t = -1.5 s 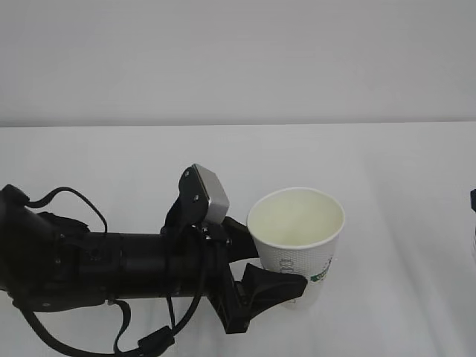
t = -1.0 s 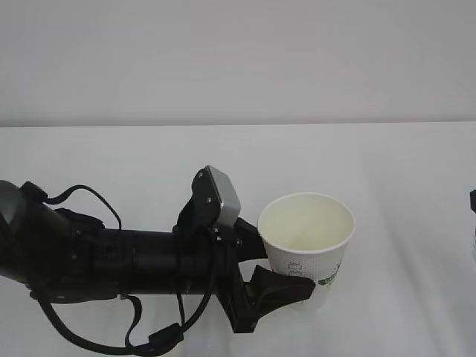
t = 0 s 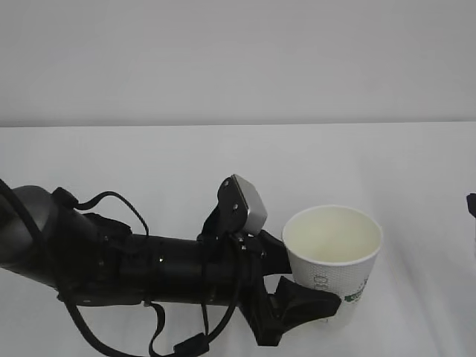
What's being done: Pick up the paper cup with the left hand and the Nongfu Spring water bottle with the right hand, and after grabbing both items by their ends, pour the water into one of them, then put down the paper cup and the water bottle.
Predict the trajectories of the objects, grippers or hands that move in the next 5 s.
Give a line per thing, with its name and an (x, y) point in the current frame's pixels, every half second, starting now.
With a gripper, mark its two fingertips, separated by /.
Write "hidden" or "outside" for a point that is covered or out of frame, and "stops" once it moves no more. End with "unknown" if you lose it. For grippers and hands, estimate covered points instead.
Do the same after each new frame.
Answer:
white paper cup: (332, 262) (345, 263) (358, 263) (370, 264) (372, 264) (373, 265) (380, 271) (388, 278) stops
clear plastic water bottle with red neck ring: (475, 248) (472, 213) (470, 179) (467, 147) (465, 149) (464, 151) (457, 156) (451, 175) (448, 184) (447, 189) (446, 194)
robot's left gripper: (311, 268)/(332, 301) (316, 268)/(335, 303) (334, 272)/(354, 310) (342, 267)/(364, 304) (341, 267)/(364, 303) (344, 268)/(366, 304) (357, 281)/(380, 321) stops
robot's right gripper: (475, 200)/outside (475, 202)/outside outside outside outside outside outside outside outside outside outside

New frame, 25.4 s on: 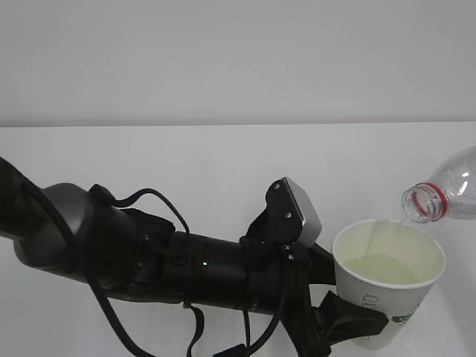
clear plastic water bottle with red neck ring: (445, 188) (445, 189) (445, 189) (445, 190) (445, 190) (445, 190) (445, 189) (445, 189) (446, 187) (447, 178) (448, 171)

